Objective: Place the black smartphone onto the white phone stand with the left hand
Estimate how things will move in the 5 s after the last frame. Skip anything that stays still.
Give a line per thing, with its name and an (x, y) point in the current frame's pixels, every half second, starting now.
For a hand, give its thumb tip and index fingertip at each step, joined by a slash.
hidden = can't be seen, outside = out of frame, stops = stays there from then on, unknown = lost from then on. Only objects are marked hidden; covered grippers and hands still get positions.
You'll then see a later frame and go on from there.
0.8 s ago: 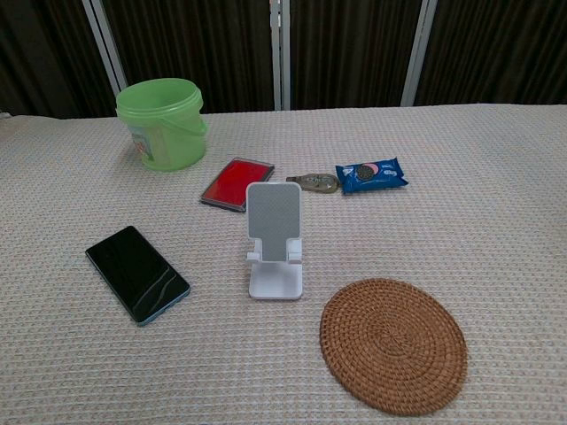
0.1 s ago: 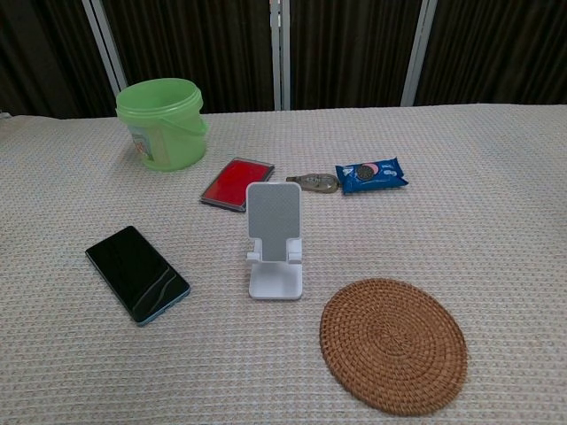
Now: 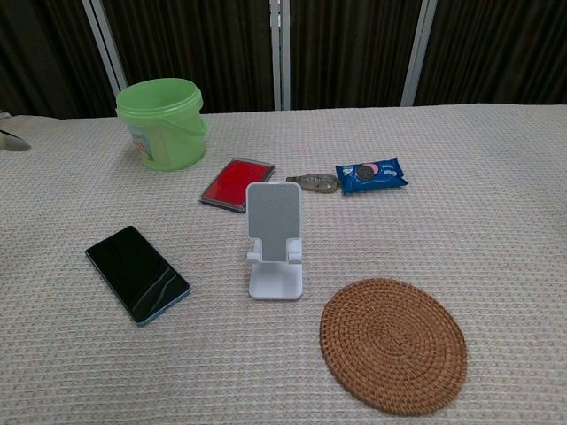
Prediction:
black smartphone: (137, 274) (137, 274) (137, 274) (133, 277) (130, 201) (212, 171) (256, 162) (266, 165) (271, 179) (276, 191) (276, 192)
left robot hand: (0, 212)/(28, 147) (66, 286)/(144, 224) (97, 302)/(166, 254) (107, 299)/(169, 262) (116, 234)/(173, 189) (174, 187)/(260, 164) (212, 175)/(307, 171) (225, 193)/(314, 189) (232, 211)/(318, 207) (234, 217)/(331, 219) (228, 172)/(340, 164)

